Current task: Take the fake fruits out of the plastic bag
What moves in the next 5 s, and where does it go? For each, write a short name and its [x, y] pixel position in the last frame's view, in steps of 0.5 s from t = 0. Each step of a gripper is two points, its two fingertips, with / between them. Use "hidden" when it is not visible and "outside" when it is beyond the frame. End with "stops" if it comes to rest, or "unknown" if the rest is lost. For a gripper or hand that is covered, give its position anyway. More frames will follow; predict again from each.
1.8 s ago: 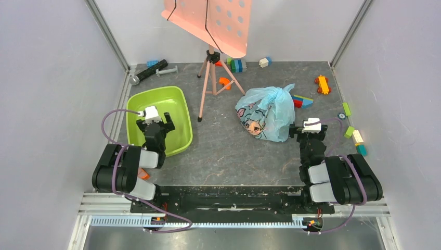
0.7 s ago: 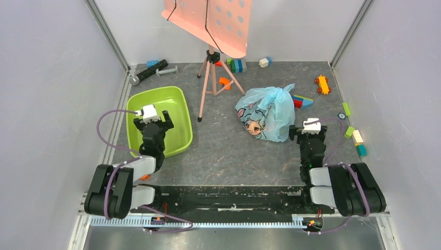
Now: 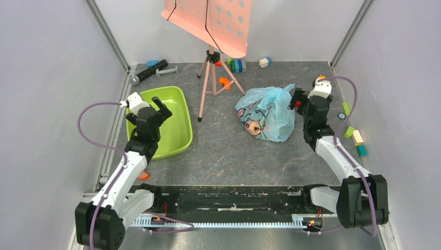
light blue plastic bag: [266, 114] [266, 114] [265, 117] [262, 121] [250, 130] [244, 140] stops
robot's left gripper: [148, 116]/[164, 105] [161, 114]/[179, 108] [162, 125]/[181, 122] [162, 126]/[180, 123] [168, 124]/[185, 124] [188, 125]/[202, 132] [210, 126]/[225, 137] [225, 129]/[240, 143] [230, 124]/[244, 138] [231, 123]/[244, 137] [234, 129]/[236, 132]
robot's right gripper: [295, 97]/[315, 102] [281, 80]/[300, 82] [272, 88]/[289, 91] [268, 100]/[277, 101] [254, 103]/[254, 103] [239, 128]/[249, 117] [251, 116]/[268, 108] [248, 127]/[262, 120] [249, 127]/[256, 123] [252, 127]/[253, 126] [256, 124]/[256, 124]

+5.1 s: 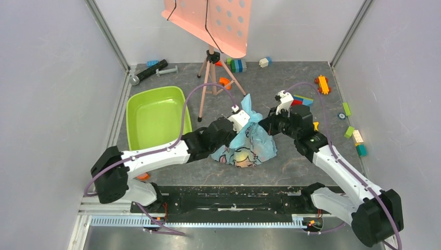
light blue plastic bag: [245, 140] [246, 138] [245, 138] [243, 138] [242, 138] [242, 138] [242, 138] [241, 137] [238, 138] stops
robot's left gripper: [231, 129]/[233, 130] [219, 130]/[219, 130] [215, 132]/[215, 132] [219, 128]/[219, 128] [222, 132]/[222, 132] [223, 132]/[223, 132] [223, 132]/[223, 132] [217, 128]/[217, 128] [208, 129]/[210, 130] [212, 112]/[229, 126] [237, 115]/[248, 134]
robot's right gripper: [260, 122]/[260, 122] [278, 121]/[278, 121] [273, 123]/[283, 125] [269, 121]/[282, 110] [265, 116]/[271, 97] [255, 123]/[255, 107] [257, 116]/[258, 109] [263, 109]/[263, 108] [267, 104]/[268, 104] [262, 108]/[263, 108] [259, 111]/[259, 111]

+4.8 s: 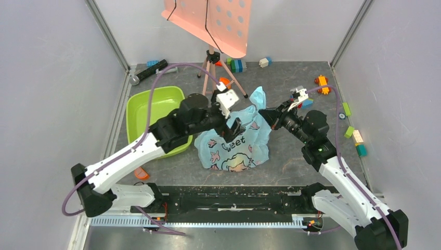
light blue plastic bag: [235, 138] [235, 138] [234, 139] [234, 139] [234, 138] [237, 131] [237, 121] [232, 125] [230, 131] [228, 134] [227, 136]
green fake fruit: hidden hidden hidden hidden [238, 131] hidden [239, 114] [234, 116] [231, 122] [229, 125] [226, 127]
robot's left gripper: [232, 111]/[245, 129] [238, 108]/[250, 126] [236, 103]/[247, 121] [241, 106]/[250, 124] [242, 114]/[245, 120] [228, 99]/[230, 100] [215, 80]/[215, 80] [218, 109]/[218, 109] [213, 112]/[213, 112] [212, 117]/[212, 117] [207, 123]/[207, 123]
robot's right gripper: [260, 110]/[260, 110] [259, 112]/[259, 111] [259, 112]/[259, 112] [258, 113]/[258, 113] [260, 112]/[260, 112] [263, 102]/[263, 102] [266, 86]/[266, 86] [263, 107]/[276, 102] [266, 96]/[277, 89] [244, 93]/[250, 88] [222, 108]/[224, 107]

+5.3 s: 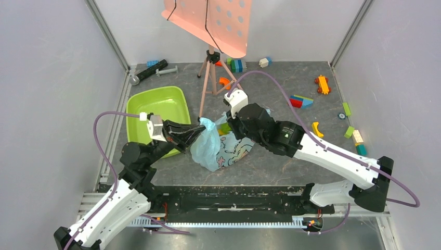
light blue plastic bag: [227, 137] [228, 142] [234, 144] [233, 143] [232, 142] [232, 142] [234, 143] [238, 145] stops
yellow fake pear: [221, 133] [220, 137] [235, 146] [233, 146] [232, 145] [232, 145] hidden [238, 153] stops
robot's left gripper: [206, 125]/[206, 125] [204, 137]/[204, 137] [192, 144]/[192, 144] [182, 121]/[193, 132] [203, 102]/[217, 109] [235, 119]/[254, 131] [233, 129]/[247, 138] [220, 156]/[220, 156] [216, 168]/[216, 168] [215, 164]/[215, 164] [213, 162]/[213, 162]
robot's right gripper: [230, 123]/[231, 122] [232, 133]/[233, 132] [248, 154]/[249, 154] [242, 150]/[244, 148] [237, 150]/[240, 148] [236, 149]/[240, 147] [237, 149]/[240, 147] [240, 152]/[243, 151] [249, 163]/[252, 161] [242, 151]/[245, 149] [236, 156]/[239, 154]

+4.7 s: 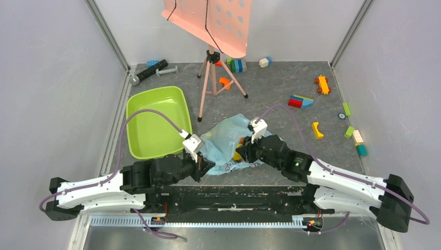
light blue plastic bag: [237, 146] [239, 149] [237, 148] [235, 147] [233, 147] [232, 146] [231, 146] [231, 146] [231, 148] stops
yellow fake pear: [238, 153] [238, 153] [238, 152] hidden hidden hidden hidden [234, 148] [233, 148] [230, 147] [216, 133]
robot's left gripper: [215, 163]/[215, 163] [213, 163]/[213, 163] [209, 162]/[209, 162] [208, 163]/[208, 163] [207, 163]/[207, 163] [206, 163]/[206, 163] [206, 164]/[206, 164] [206, 164]/[206, 164] [202, 162]/[202, 162] [201, 161]/[201, 161] [199, 161]/[199, 161]
robot's right gripper: [236, 149]/[240, 147] [239, 168]/[242, 166] [241, 171]/[245, 168] [229, 154]/[236, 150] [230, 153]/[244, 145] [230, 152]/[242, 145] [229, 154]/[243, 146] [232, 152]/[244, 145] [235, 160]/[245, 151] [233, 158]/[243, 148] [220, 143]/[230, 131]

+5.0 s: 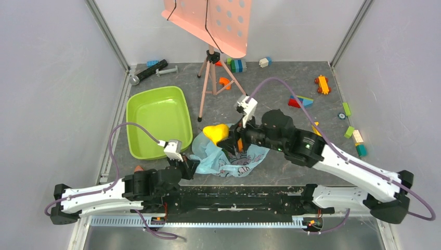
yellow fake pear: [216, 133] [185, 122] [169, 125] [169, 134] [175, 138] stops
robot's left gripper: [199, 161]/[199, 161] [196, 160]/[196, 160] [195, 160]/[195, 160] [195, 160]/[195, 160] [194, 160]/[194, 160] [194, 159]/[194, 159] [192, 156]/[196, 157] [181, 139]/[192, 142] [223, 147]/[232, 153] [235, 153]/[247, 162] [229, 169]/[237, 174]
robot's right gripper: [219, 142]/[228, 130] [185, 126]/[195, 115] [172, 130]/[178, 118] [174, 139]/[178, 128] [174, 138]/[181, 123] [200, 118]/[212, 103] [236, 136]/[253, 121] [253, 134]/[273, 120] [261, 142]/[275, 132] [264, 140]/[265, 140] [263, 143]/[263, 143]

